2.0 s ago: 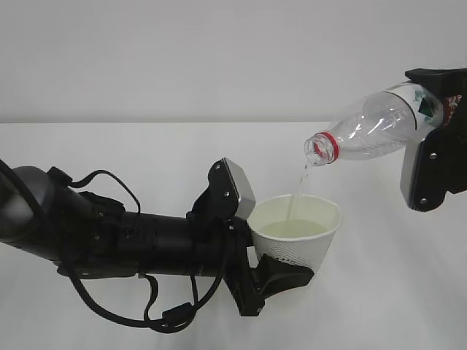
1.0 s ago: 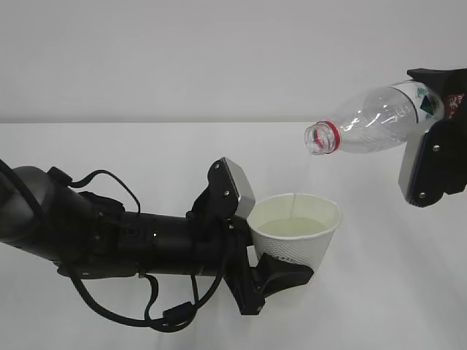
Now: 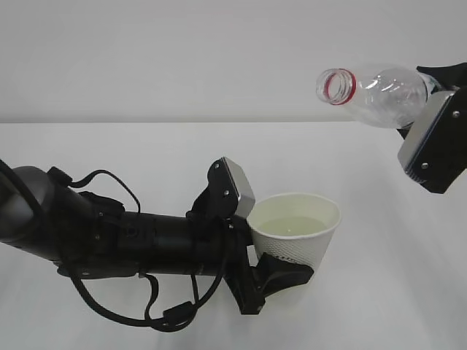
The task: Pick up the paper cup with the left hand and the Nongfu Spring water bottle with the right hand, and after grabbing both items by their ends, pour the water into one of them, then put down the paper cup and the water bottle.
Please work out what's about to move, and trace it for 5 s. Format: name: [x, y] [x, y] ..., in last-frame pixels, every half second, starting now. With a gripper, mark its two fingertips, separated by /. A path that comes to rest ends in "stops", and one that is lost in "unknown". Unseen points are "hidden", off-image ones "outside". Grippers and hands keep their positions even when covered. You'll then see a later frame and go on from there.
white paper cup: [293, 239] [292, 239] [291, 238] [290, 234] [290, 233] [289, 231] stops
clear water bottle with red label: [400, 98] [415, 77] [424, 79] [420, 88] [408, 107] [398, 131] [390, 145] [388, 149] [389, 153] stops
robot's left gripper: [295, 246]/[311, 278] [295, 246]/[311, 278] [295, 245]/[311, 278] [293, 240]/[311, 271] [292, 239]/[311, 269] [292, 238]/[311, 268] [291, 234]/[310, 263] [291, 234]/[310, 263] [291, 234]/[310, 263] [291, 234]/[310, 263] [289, 230]/[309, 258]
robot's right gripper: [397, 121]/[418, 78] [390, 115]/[425, 81] [387, 107]/[427, 89] [376, 120]/[413, 109] [365, 141]/[399, 133] [361, 169]/[393, 163] [352, 169]/[384, 163] [352, 174]/[384, 169] [351, 174]/[385, 168] [350, 174]/[386, 168] [351, 170]/[388, 163]

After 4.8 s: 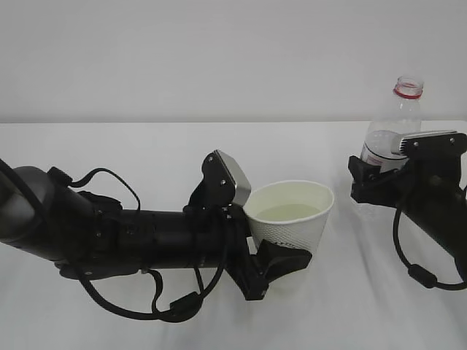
white paper cup: [288, 230] [286, 227] [285, 225] [285, 225] [283, 221] [275, 200] [265, 177] [240, 156] [206, 148] [172, 149] [140, 161]
clear water bottle with red label: [389, 152] [391, 159] [393, 165] stops
robot's left gripper: [291, 234]/[310, 262] [288, 228]/[309, 255] [288, 227]/[308, 254] [288, 227]/[308, 254] [288, 227]/[308, 254] [285, 221]/[306, 245] [266, 179]/[291, 198] [245, 161]/[272, 175] [210, 147]/[236, 156] [177, 153]/[203, 160] [139, 166]/[167, 171]
robot's right gripper: [350, 169]/[386, 162] [362, 181]/[401, 174] [364, 184]/[405, 176] [370, 215]/[414, 205] [389, 219]/[437, 208] [401, 203]/[450, 192] stops

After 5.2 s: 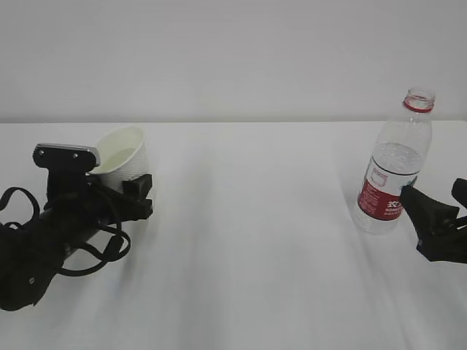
white paper cup: [125, 170] [116, 175] [108, 180] [104, 182] [104, 182] [105, 183] [108, 183] [111, 184] stops
robot's left gripper: [124, 178]/[153, 181] [106, 190]/[136, 191] [103, 191]/[133, 191] [103, 191]/[133, 191] [100, 191]/[136, 191] [97, 189]/[138, 189] [97, 188]/[139, 188] [102, 189]/[144, 189] [100, 204]/[143, 205] [97, 211]/[140, 211] [101, 212]/[142, 213]
robot's right gripper: [404, 202]/[448, 192] [399, 215]/[442, 206] [398, 220]/[441, 211] [396, 221]/[439, 211] [396, 221]/[438, 211] [395, 221]/[437, 211] [393, 222]/[435, 212] [392, 222]/[434, 212] stops

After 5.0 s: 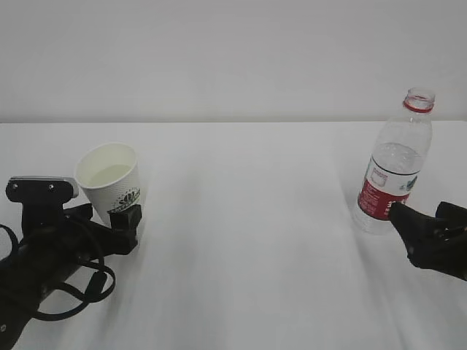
robot's left gripper: [101, 212]/[142, 213] [94, 220]/[133, 222] [104, 212]/[140, 215] [103, 192]/[137, 194] [96, 190]/[134, 191] [90, 186]/[129, 185] [84, 172]/[124, 174] [79, 159]/[119, 160] [72, 135]/[114, 136] [43, 88]/[87, 86] [38, 78]/[81, 77]
robot's right gripper: [393, 219]/[433, 215] [391, 220]/[432, 215] [396, 221]/[438, 211] [396, 216]/[438, 207] [396, 190]/[439, 182] [394, 174]/[437, 166] [393, 158]/[436, 150] [411, 128]/[458, 122] [435, 92]/outside outside outside

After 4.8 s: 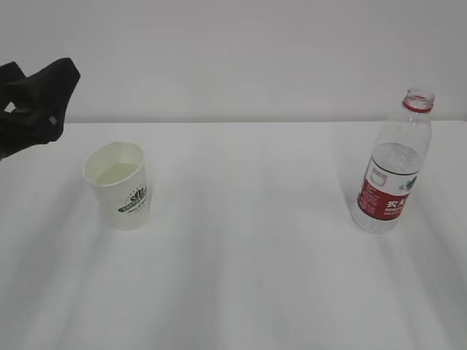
robot's left gripper: [32, 71]/[76, 68] [25, 72]/[68, 71] [4, 95]/[44, 95] outside/[2, 110] outside outside outside outside outside stops

